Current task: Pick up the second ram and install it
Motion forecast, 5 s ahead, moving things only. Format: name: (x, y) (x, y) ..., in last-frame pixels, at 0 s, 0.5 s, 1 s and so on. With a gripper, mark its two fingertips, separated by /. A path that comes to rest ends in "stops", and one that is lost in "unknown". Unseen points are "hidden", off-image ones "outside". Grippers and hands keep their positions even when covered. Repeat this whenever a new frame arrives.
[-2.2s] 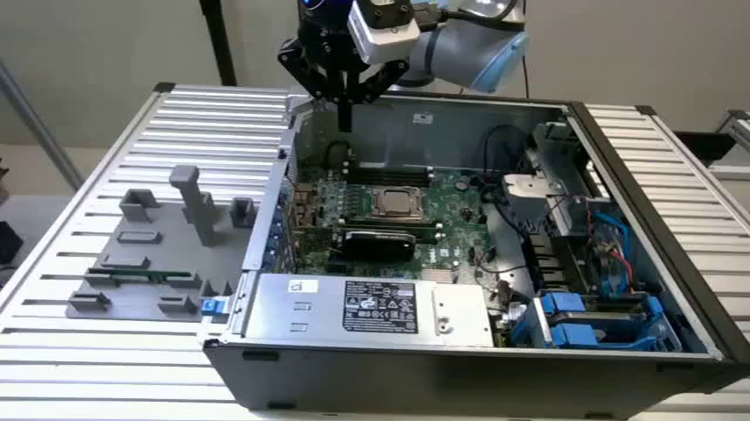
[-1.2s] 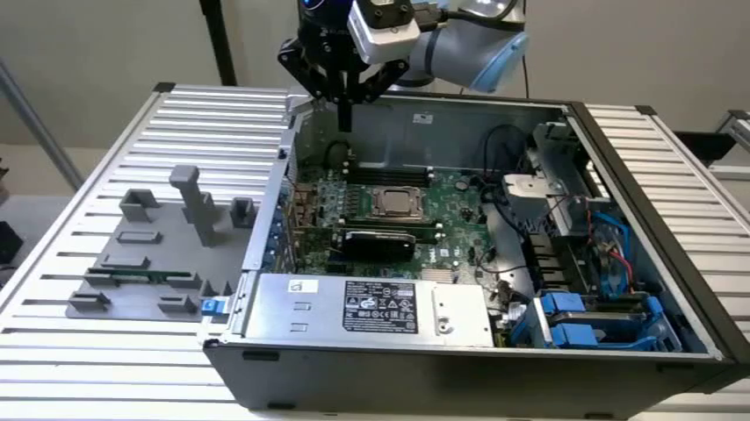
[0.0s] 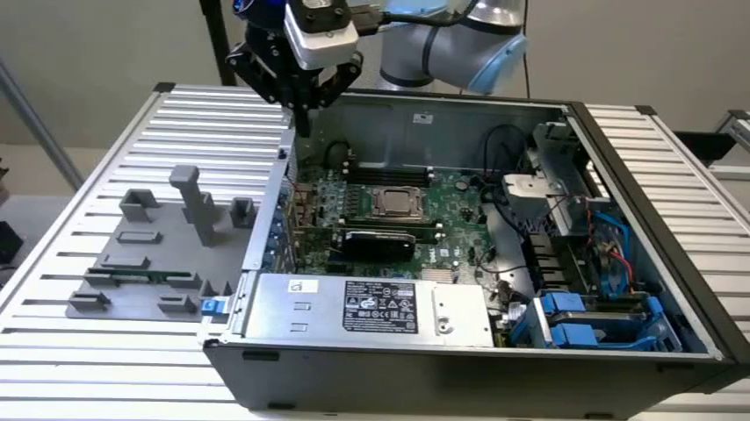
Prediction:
gripper: (308, 133)/(308, 133) (286, 136)/(286, 136) (265, 139)/(265, 139) (242, 141)/(242, 141) (220, 144)/(220, 144) (197, 146)/(197, 146) (175, 148)/(175, 148) (153, 150)/(153, 150) (133, 154)/(133, 154) (113, 158)/(113, 158) (100, 160)/(100, 160)

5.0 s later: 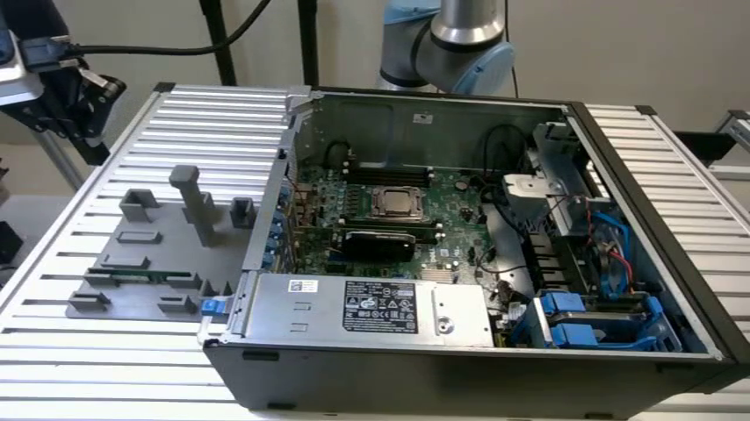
gripper: (100, 160)/(100, 160) (100, 160)/(100, 160) (100, 160)/(100, 160) (100, 160)/(100, 160) (100, 160)/(100, 160) (101, 162)/(101, 162) (101, 164)/(101, 164) (102, 167)/(102, 167) (103, 169)/(103, 169) stops

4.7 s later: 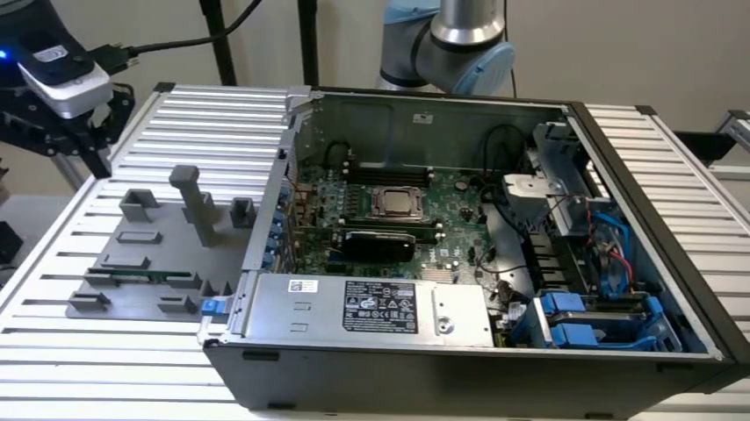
gripper: (105, 173)/(105, 173) (105, 176)/(105, 176) (106, 178)/(106, 178) (107, 181)/(107, 181) (107, 183)/(107, 183) (108, 186)/(108, 186) (108, 188)/(108, 188) (108, 190)/(108, 190) stops

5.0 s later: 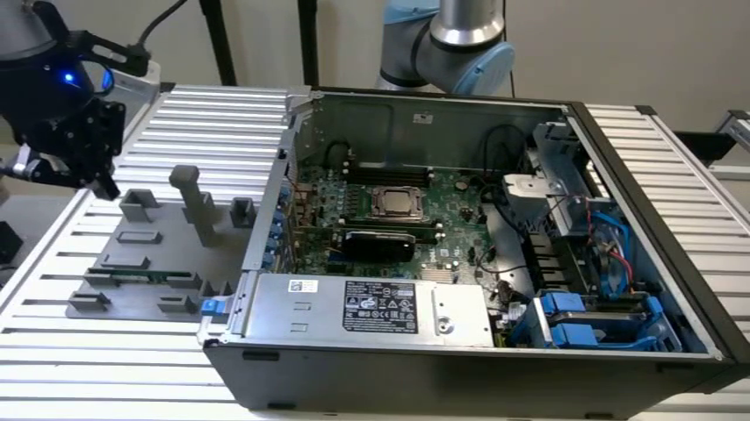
gripper: (109, 196)/(109, 196) (110, 198)/(110, 198) (111, 201)/(111, 201) (113, 205)/(113, 205) (115, 211)/(115, 211) (128, 185)/(91, 239) (130, 191)/(95, 245) (133, 196)/(100, 251) (135, 202)/(104, 256) (137, 208)/(107, 262) (139, 213)/(110, 268)

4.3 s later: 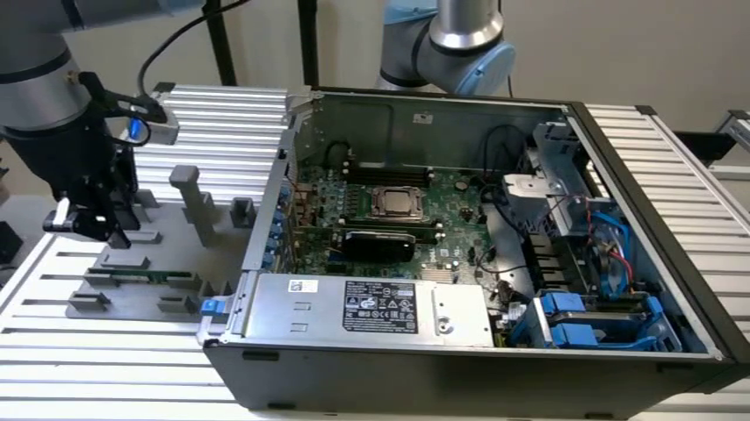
gripper: (136, 205)/(106, 260) (138, 211)/(109, 266) (141, 216)/(112, 271) (144, 221)/(116, 275) (147, 226)/(119, 280) (149, 230)/(123, 285) (151, 235)/(125, 290) (153, 241)/(128, 295) (155, 244)/(130, 298) stops

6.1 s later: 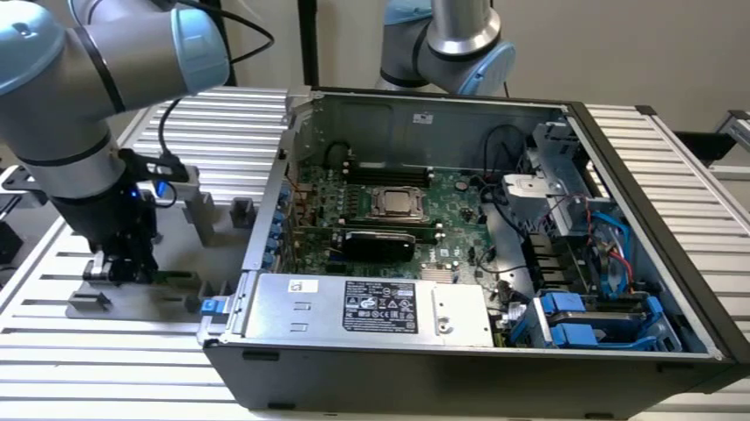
gripper: (155, 245)/(130, 299) (155, 245)/(130, 299) (155, 245)/(131, 299) (147, 276)/(147, 276) (147, 276)/(147, 276) (147, 276)/(147, 276) (147, 276)/(147, 276) (147, 276)/(147, 276) (145, 274)/(145, 274) (143, 270)/(143, 270) (138, 263)/(138, 263)

